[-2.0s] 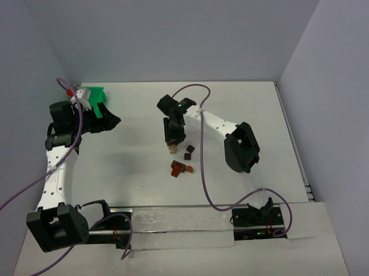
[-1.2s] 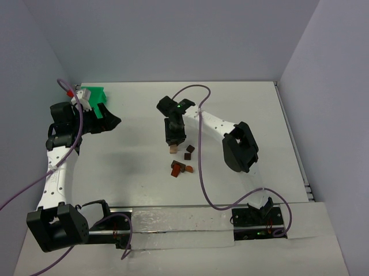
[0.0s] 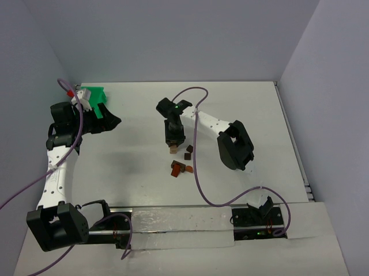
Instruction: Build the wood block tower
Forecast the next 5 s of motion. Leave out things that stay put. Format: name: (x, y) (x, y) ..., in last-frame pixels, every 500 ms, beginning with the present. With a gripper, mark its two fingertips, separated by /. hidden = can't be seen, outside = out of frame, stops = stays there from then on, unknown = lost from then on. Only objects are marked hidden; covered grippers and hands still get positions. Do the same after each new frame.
robot's right gripper: (170, 146)/(177, 146) (170, 145)/(177, 145) (170, 146)/(176, 146) (170, 146)/(176, 146) (170, 145)/(177, 145) (168, 145)/(180, 145) (166, 147)/(180, 148) (165, 148)/(178, 149) stops

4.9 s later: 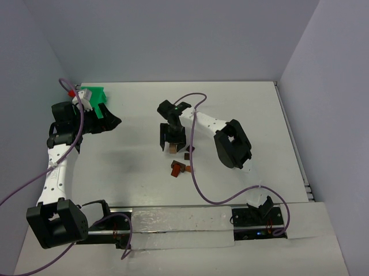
orange half-round block: (189, 169) (189, 169) (189, 169) (189, 169) hidden hidden hidden hidden (184, 150) (182, 155) (180, 158)
robot's left gripper: (105, 122)/(120, 120) (105, 122)/(121, 122) (136, 135)/(147, 147) (174, 163)/(175, 174) (190, 164)/(188, 173) (192, 162)/(190, 170) (190, 166)/(188, 171) (190, 164)/(189, 168) (190, 143)/(191, 147) (179, 157)/(178, 160) (179, 155)/(178, 159)
robot's right gripper: (164, 150)/(177, 151) (167, 149)/(182, 148) (189, 143)/(205, 136) (222, 135)/(239, 135) (225, 132)/(240, 135) (223, 133)/(237, 137) (222, 134)/(235, 138) (218, 142)/(229, 147) (202, 145)/(208, 145) (187, 147)/(192, 145) (177, 155)/(183, 153)

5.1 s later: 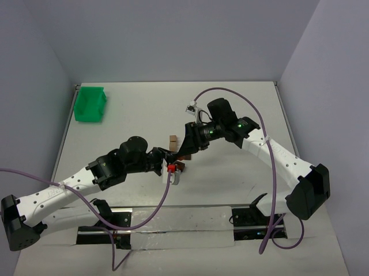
orange half-round block: (180, 158) (179, 155) (179, 155) (179, 155) (178, 155) (178, 155) (178, 155) (176, 154) (186, 132) hidden hidden
robot's left gripper: (178, 154)/(178, 158) (177, 152)/(177, 156) (177, 152)/(177, 156) (177, 152)/(177, 156) (177, 152)/(177, 156) (177, 152)/(177, 156) (177, 152)/(177, 156) (175, 141)/(176, 163) (117, 129)/(138, 141) (102, 130)/(124, 128) (111, 124)/(132, 123)
robot's right gripper: (178, 154)/(183, 152) (177, 153)/(181, 151) (177, 154)/(181, 152) (176, 155)/(181, 152) (177, 157)/(181, 155) (177, 157)/(180, 155) (176, 156)/(180, 155) (177, 155)/(180, 154) (185, 133)/(191, 133) (175, 139)/(182, 139) (172, 141)/(179, 141)

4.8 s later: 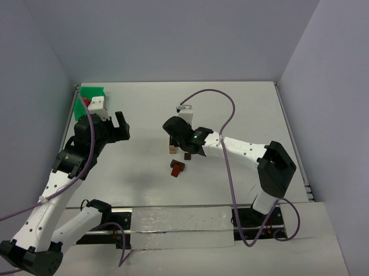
robot's left gripper: (106, 127)/(128, 125) (112, 120)/(133, 119) (112, 119)/(133, 119) (113, 119)/(134, 119) (113, 119)/(134, 119) (113, 119)/(134, 120) (113, 119)/(134, 120) (114, 119)/(135, 120) (114, 119)/(135, 120) (114, 119)/(135, 120) (128, 125)/(144, 132)
robot's right gripper: (173, 138)/(180, 138) (169, 140)/(176, 140) (167, 141)/(174, 141) (168, 141)/(174, 141) (168, 140)/(175, 140) (169, 140)/(175, 140) (169, 140)/(175, 140) (170, 139)/(176, 139) (168, 140)/(178, 140) (165, 141)/(180, 140) (162, 129)/(181, 125)

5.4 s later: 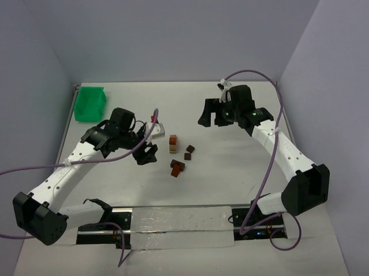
dark brown arch block: (178, 165) (178, 165) (178, 165) (178, 165) (179, 165) (181, 166) (184, 167) (182, 164) (173, 176) (171, 181) (170, 179)
red-brown wedge block: (176, 171) (176, 171) (176, 171) (176, 171) (177, 171) (175, 174) (171, 177) hidden hidden hidden hidden
robot's left gripper: (153, 146)/(157, 160) (168, 158)/(164, 171) (175, 155)/(171, 165) (175, 158)/(171, 168) (179, 155)/(175, 166) (181, 161)/(179, 166) (185, 164)/(184, 166) (185, 158)/(184, 161) (172, 174)/(172, 176) (171, 180)/(171, 181) (169, 177)/(169, 178)
robot's right gripper: (198, 122)/(213, 120) (204, 132)/(215, 134) (204, 133)/(214, 135) (204, 133)/(214, 135) (204, 134)/(214, 135) (205, 136)/(214, 137) (206, 136)/(215, 137) (207, 138)/(216, 137) (205, 158)/(207, 142) (191, 172)/(185, 148) (180, 180)/(173, 154)

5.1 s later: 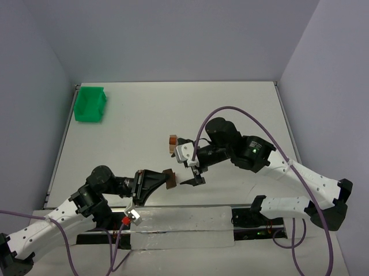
dark brown arch block: (170, 179) (169, 178) (169, 178) (169, 177) (172, 162) (174, 144) (174, 135) (171, 132) (171, 138) stops
robot's left gripper: (169, 177)/(169, 178) (169, 175)/(169, 176) (168, 174)/(169, 175) (167, 174)/(168, 176) (165, 166)/(167, 180) (143, 128)/(156, 150) (121, 129)/(140, 137) (122, 129)/(139, 132) (122, 125)/(139, 128) (124, 123)/(140, 125) (125, 122)/(141, 126)
robot's right gripper: (179, 183)/(171, 157) (173, 190)/(164, 165) (171, 190)/(162, 165) (169, 186)/(163, 166) (169, 180)/(165, 163) (174, 141)/(174, 126) (172, 142)/(173, 130) (168, 138)/(169, 126) (169, 143)/(170, 132) stops

